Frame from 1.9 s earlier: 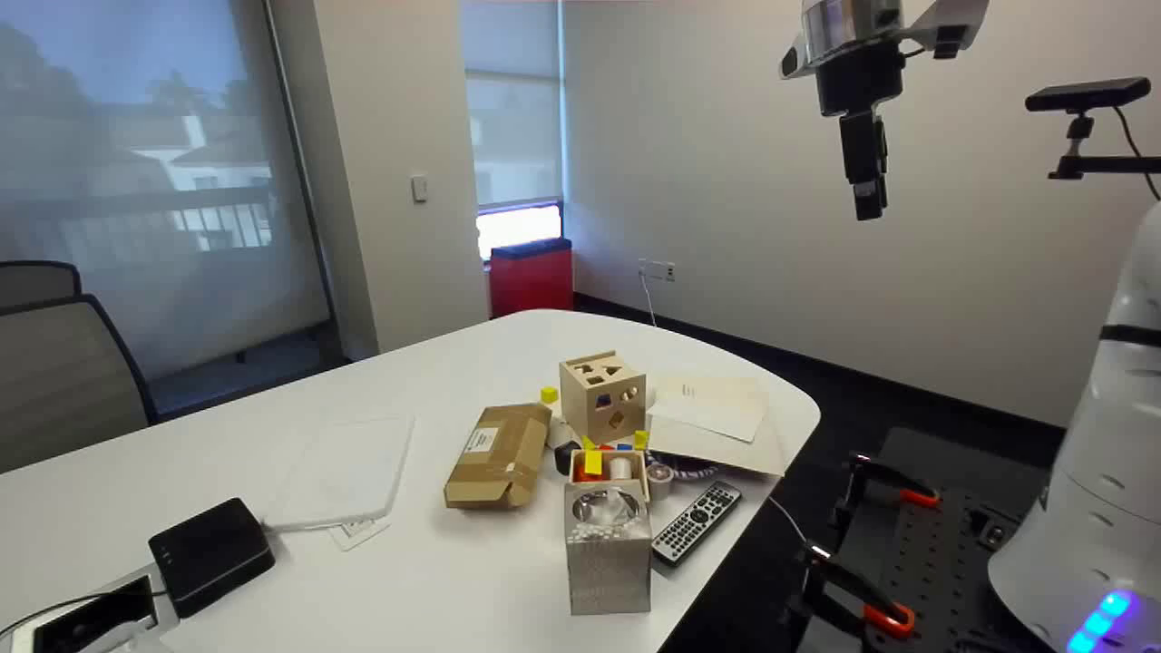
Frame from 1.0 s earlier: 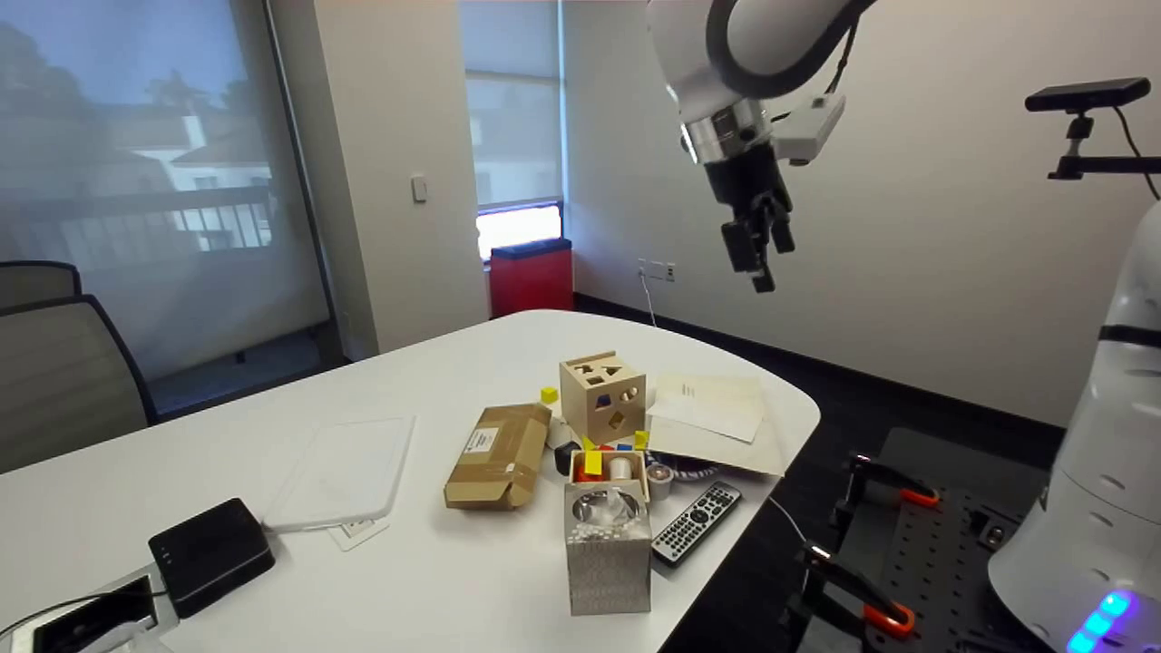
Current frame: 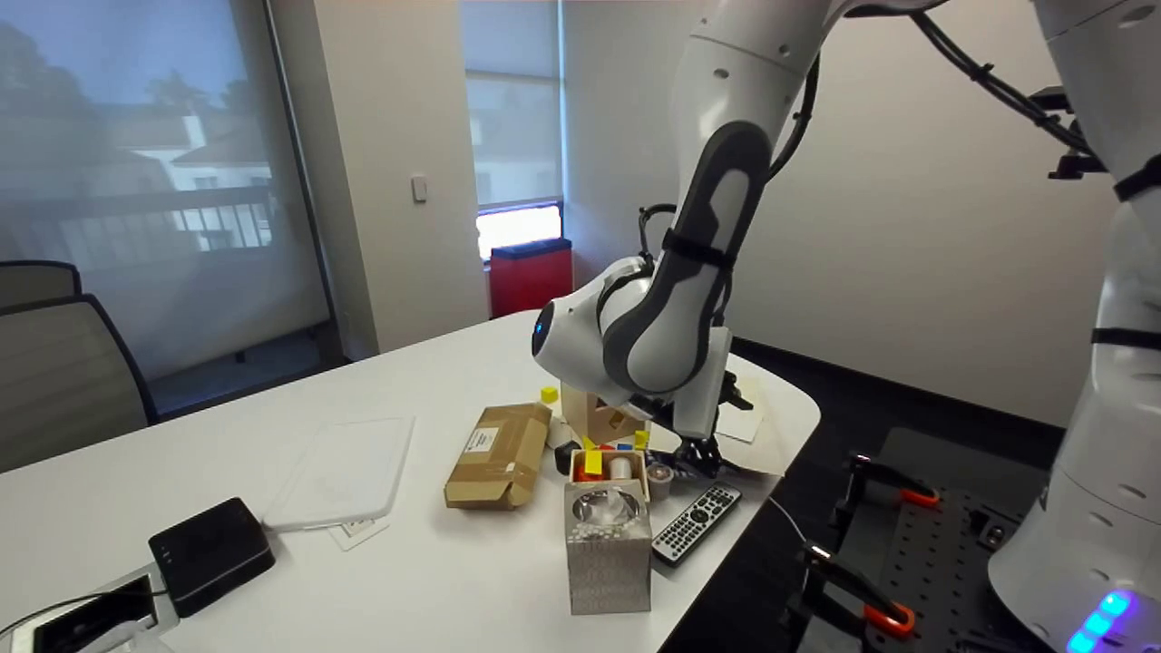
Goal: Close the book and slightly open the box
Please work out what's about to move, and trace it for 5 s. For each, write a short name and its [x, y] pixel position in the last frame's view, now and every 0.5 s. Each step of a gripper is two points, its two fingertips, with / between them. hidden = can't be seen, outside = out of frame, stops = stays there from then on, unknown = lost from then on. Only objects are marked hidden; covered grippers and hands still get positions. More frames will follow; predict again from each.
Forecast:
blue hardcover book: [715, 421] [715, 421] [715, 421] [715, 419] [712, 410] [714, 401] [713, 390] [713, 387] [711, 401] stops
gripper: [746, 412]/[735, 468] [730, 423]/[728, 474] [694, 418]/[696, 466] [690, 411]/[693, 458] [687, 392]/[688, 437] [697, 350]/[693, 393] [735, 318]/[725, 358] [767, 355]/[751, 391] [781, 369]/[760, 402] [774, 351]/[752, 382] [752, 311]/[726, 341]

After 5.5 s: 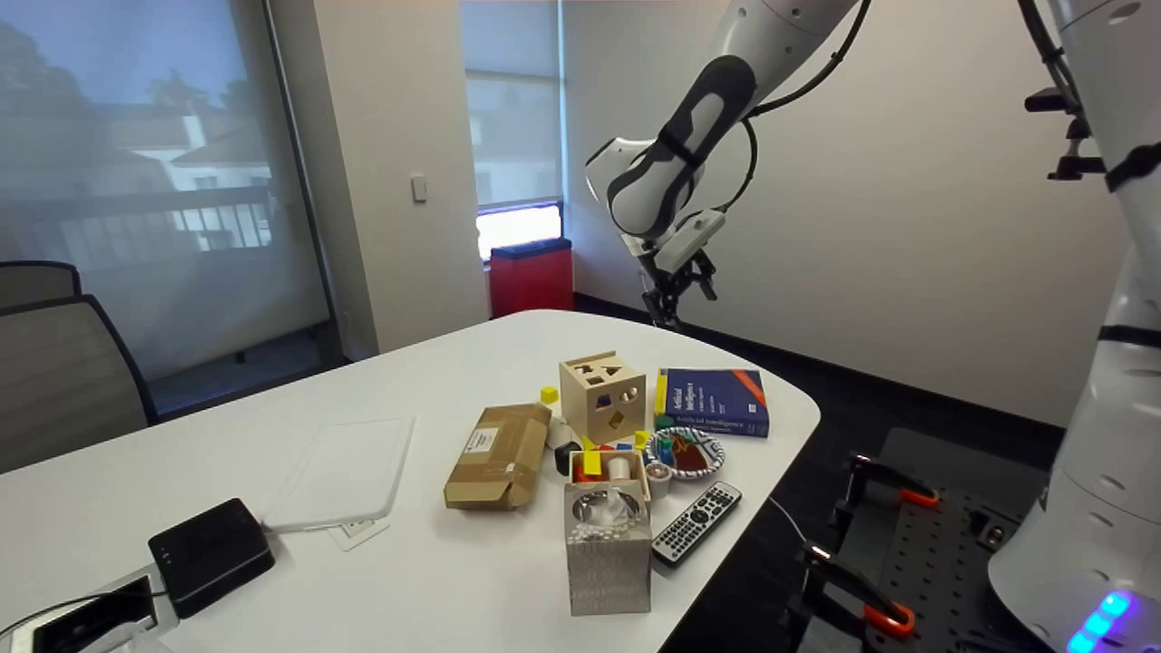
gripper: [710, 301]/[682, 330] [707, 345]/[678, 373] [703, 348]/[673, 374] [679, 347]/[650, 371] [660, 347]/[631, 370] [648, 338]/[618, 359] [638, 346]/[608, 366] [630, 347]/[601, 368] [634, 351]/[605, 371] [642, 350]/[612, 369] [648, 349]/[617, 367]

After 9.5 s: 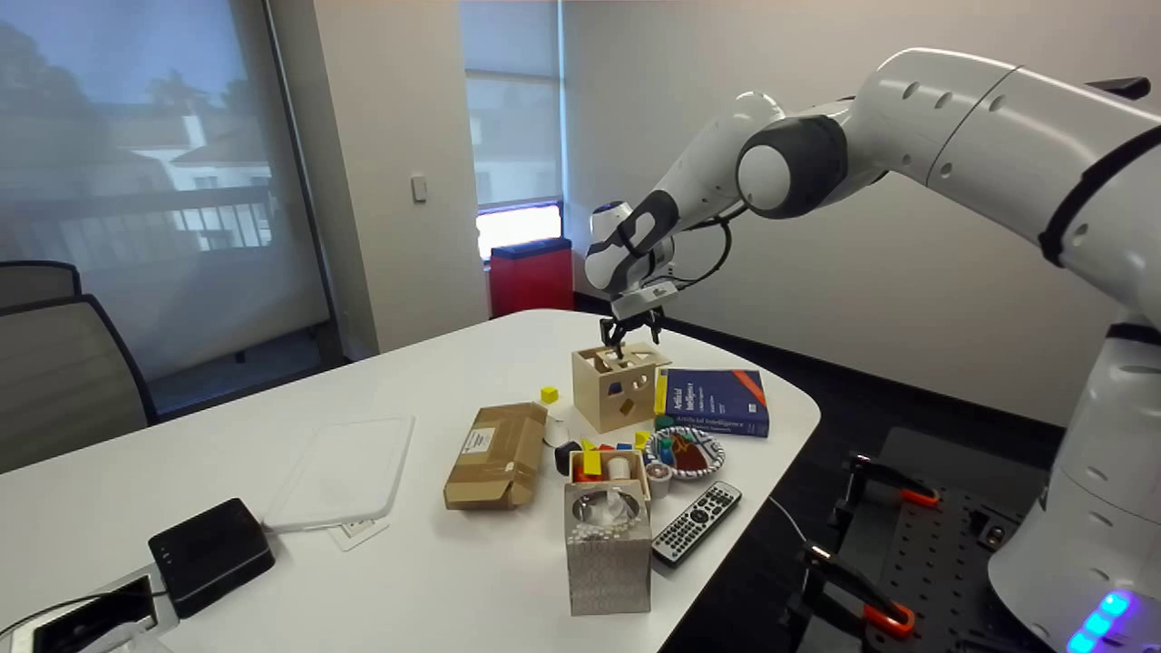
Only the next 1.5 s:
gripper: [654, 342]/[621, 356] [656, 340]/[624, 355] [655, 332]/[622, 347] [648, 298]/[616, 313]

